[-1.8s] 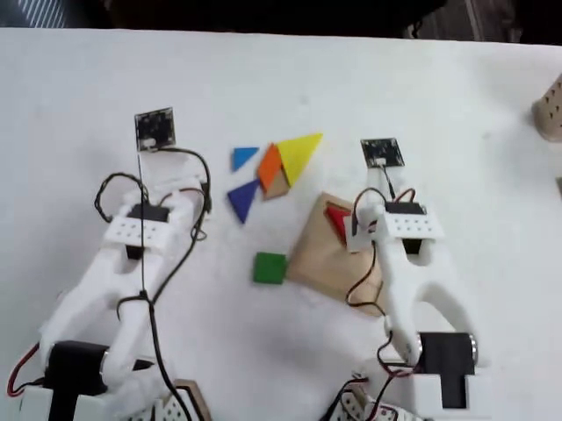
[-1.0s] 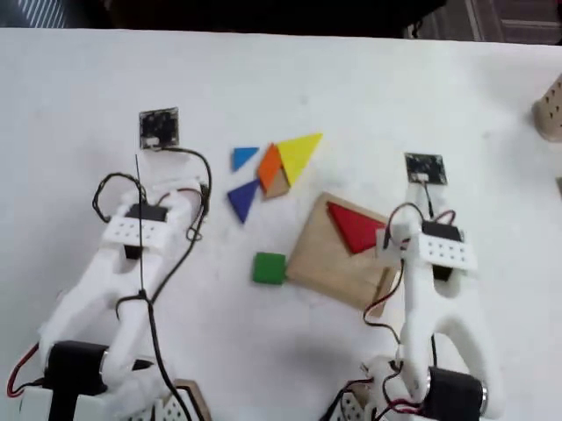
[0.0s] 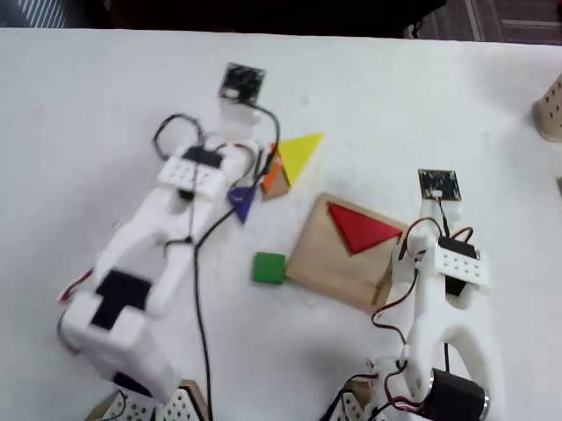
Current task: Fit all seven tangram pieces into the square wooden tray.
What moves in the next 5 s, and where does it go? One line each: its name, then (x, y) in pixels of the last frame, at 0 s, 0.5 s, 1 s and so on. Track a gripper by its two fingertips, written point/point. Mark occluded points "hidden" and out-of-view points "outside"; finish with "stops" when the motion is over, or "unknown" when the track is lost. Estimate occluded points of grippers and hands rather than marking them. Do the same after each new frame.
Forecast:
left gripper: (232, 159)/(246, 162) (278, 155)/(295, 165) (284, 158)/(300, 168) (283, 157)/(301, 162) (284, 152)/(303, 156) (287, 156)/(306, 161) (289, 158)/(308, 163) (288, 160)/(308, 165) (284, 159)/(306, 163) (288, 155)/(307, 160) (286, 155)/(307, 158)

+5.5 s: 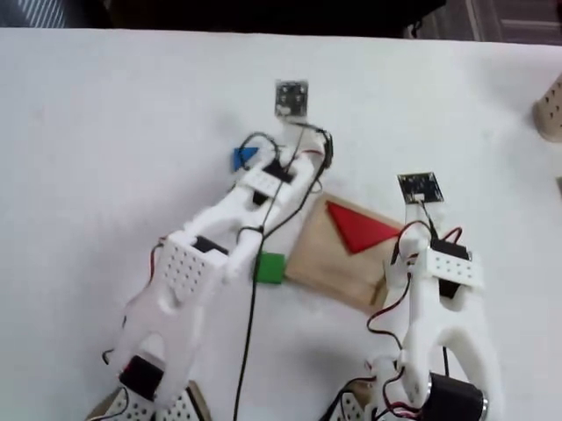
large yellow triangle: hidden (299, 151) (298, 150) (298, 150) (298, 150) (298, 150) (296, 149) (299, 166) (302, 187) (299, 210) (296, 232)
square wooden tray: (347, 252) (347, 252) (347, 252) (346, 251) (345, 251) (345, 251) (345, 251) (345, 251) (346, 252) (350, 259) (355, 268)
large red triangle: (360, 228) (360, 228) (360, 228) (359, 228) (358, 227) (358, 227) (358, 227) (359, 228) (360, 228) (364, 235) (368, 243)
small tan triangle: hidden hidden hidden hidden (277, 186) (277, 186) (277, 186) (276, 188) (275, 191) (269, 196) (263, 201)
left gripper: (286, 153)/(309, 155) (284, 152)/(304, 152) (283, 160)/(304, 162) (281, 152)/(305, 149) (237, 150)/(266, 137) (142, 188)/(172, 171) (132, 195)/(161, 179) (139, 194)/(168, 180) (146, 194)/(174, 181) (156, 196)/(183, 185) (179, 203)/(206, 196)
right gripper: (412, 275)/(423, 275) (411, 276)/(422, 275) (411, 276)/(422, 275) (410, 269)/(422, 267) (403, 237)/(414, 235) (354, 171)/(365, 168) (328, 142)/(339, 141) (323, 153)/(334, 151) (322, 172)/(333, 169) (321, 191)/(333, 187) (332, 211)/(343, 208)

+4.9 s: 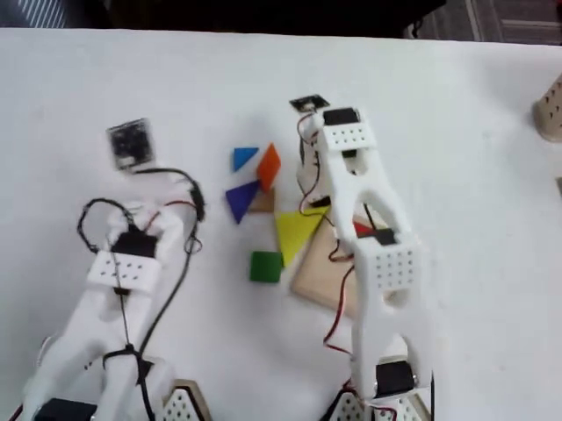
large yellow triangle: (296, 230) (294, 241) (293, 246) (293, 246) (293, 246) (293, 246) (293, 246) (294, 242) (294, 238) (295, 235) (295, 233)
square wooden tray: (355, 267) (359, 274) stops
large red triangle: (367, 242) (371, 248) (372, 251) stops
left gripper: (165, 197)/(191, 189) (235, 224)/(266, 228) (265, 242)/(299, 263) (273, 242)/(306, 269) (279, 238)/(309, 263) (282, 238)/(309, 261) (284, 237)/(308, 259) (285, 234)/(305, 252) (285, 230)/(300, 245) (285, 227)/(301, 243) (284, 225)/(304, 244)
right gripper: (321, 205)/(333, 202) (373, 235)/(384, 233) (405, 271)/(416, 269) (412, 292)/(424, 289) stops

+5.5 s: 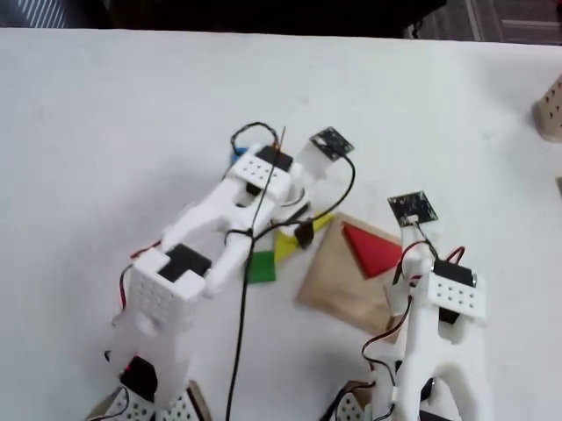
large yellow triangle: (296, 230) (296, 223) (297, 218) (297, 218) (297, 218) (297, 218) (294, 221) (291, 225) (290, 225) (289, 221) (287, 216)
square wooden tray: (362, 276) (362, 276) (362, 276) (362, 276) (362, 276) (362, 276) (366, 284) (373, 296) stops
large red triangle: (375, 251) (375, 251) (375, 251) (375, 251) (375, 251) (375, 251) (378, 259) (383, 272) stops
left gripper: (284, 223)/(306, 245) (286, 221)/(303, 238) (288, 227)/(301, 241) (220, 228)/(232, 235) (152, 225)/(164, 226) (128, 226)/(141, 225) (128, 228)/(141, 226) (128, 228)/(141, 226) (121, 228)/(134, 225) (111, 226)/(124, 222) (111, 224)/(124, 220)
right gripper: (412, 296)/(423, 293) (412, 296)/(423, 293) (412, 296)/(423, 293) (404, 269)/(415, 264) (381, 234)/(392, 228) (348, 212)/(358, 206) (336, 221)/(347, 215) (334, 238)/(344, 230) (322, 235)/(331, 221) (302, 232)/(308, 208) (292, 232)/(297, 202)

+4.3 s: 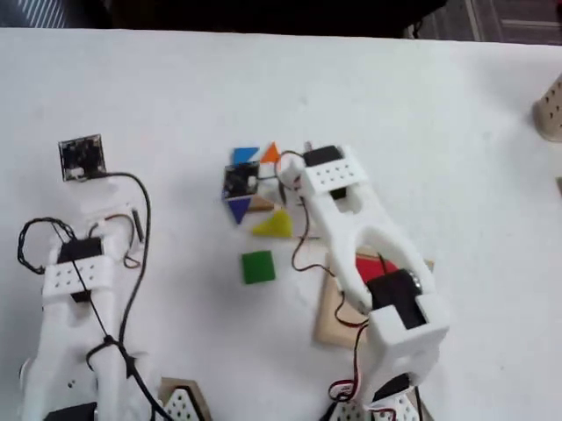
large yellow triangle: (290, 225) (287, 217) (287, 214) (287, 212) (287, 210) (288, 209) (304, 209) (326, 209) (329, 211) (332, 213) (335, 215)
small tan triangle: (263, 201) (263, 199) (263, 197) (263, 196) (263, 194) (263, 193) (267, 186) (271, 175) stops
right gripper: (308, 232)/(314, 211) (292, 233)/(298, 203) (291, 231)/(297, 202) (290, 229)/(296, 201) (290, 227)/(296, 200) (291, 226)/(297, 199) (298, 218)/(311, 195) (308, 207)/(329, 188) (306, 209)/(330, 188) (309, 213)/(335, 194) (312, 212)/(340, 195)

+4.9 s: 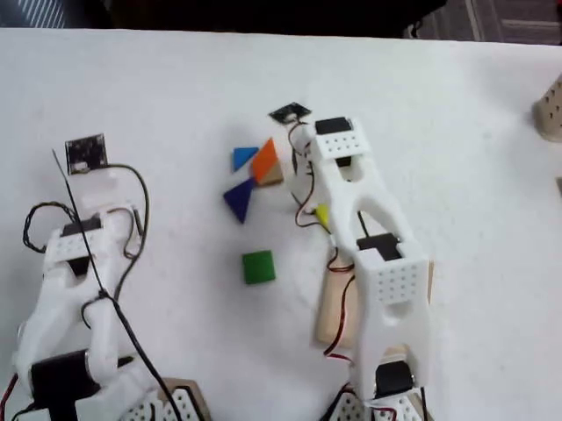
large yellow triangle: (335, 215) (335, 214) (335, 211) (340, 218) (345, 226) (347, 222) (350, 215) (355, 223) (362, 219) (384, 228) (391, 271)
right gripper: (312, 212)/(340, 196) (312, 210)/(341, 195) (314, 200)/(343, 187) (318, 207)/(347, 195) (322, 220)/(351, 209) (324, 217)/(353, 208) (326, 209)/(356, 201) (334, 216)/(362, 208) (340, 209)/(369, 204) (364, 219)/(392, 211) (371, 263)/(400, 254)

